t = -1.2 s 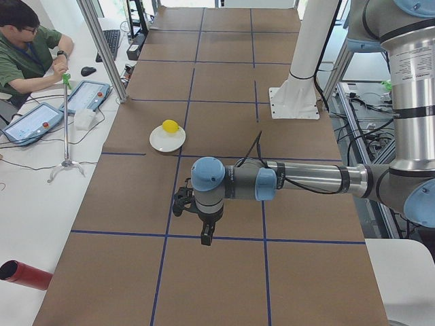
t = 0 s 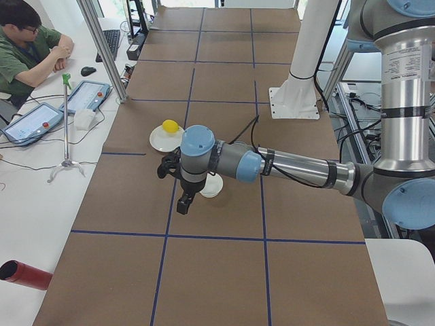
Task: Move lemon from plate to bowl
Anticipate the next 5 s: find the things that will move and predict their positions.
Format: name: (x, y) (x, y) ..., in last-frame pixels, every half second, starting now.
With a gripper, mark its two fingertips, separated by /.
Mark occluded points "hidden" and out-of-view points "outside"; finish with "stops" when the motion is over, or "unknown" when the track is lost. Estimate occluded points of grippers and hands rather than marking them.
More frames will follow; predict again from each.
yellow lemon: (171, 126) hidden hidden hidden (170, 126) (169, 126) (168, 126) (171, 133) (179, 145) (196, 164) (204, 174)
black robot gripper: (181, 213)/(185, 204) (168, 163)/(171, 154) (166, 147)/(169, 140) (165, 135)/(168, 129) (166, 129)/(167, 123) (166, 131)/(168, 123) (167, 132)/(169, 124) (169, 141)/(171, 132) (176, 154)/(179, 144) (195, 174)/(197, 164) (203, 184)/(205, 173)

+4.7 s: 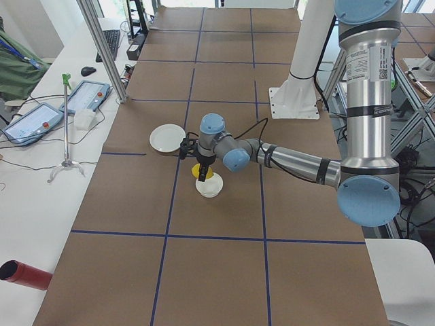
yellow lemon: (202, 171) (205, 176) (207, 180) (209, 181) hidden hidden hidden hidden hidden hidden hidden
black robot gripper: (201, 181)/(203, 170) (204, 186)/(206, 175) (207, 190)/(208, 179) (208, 192)/(209, 181) (207, 208)/(209, 197) (207, 225)/(208, 213) (206, 241)/(207, 230) (208, 242)/(209, 231) stops

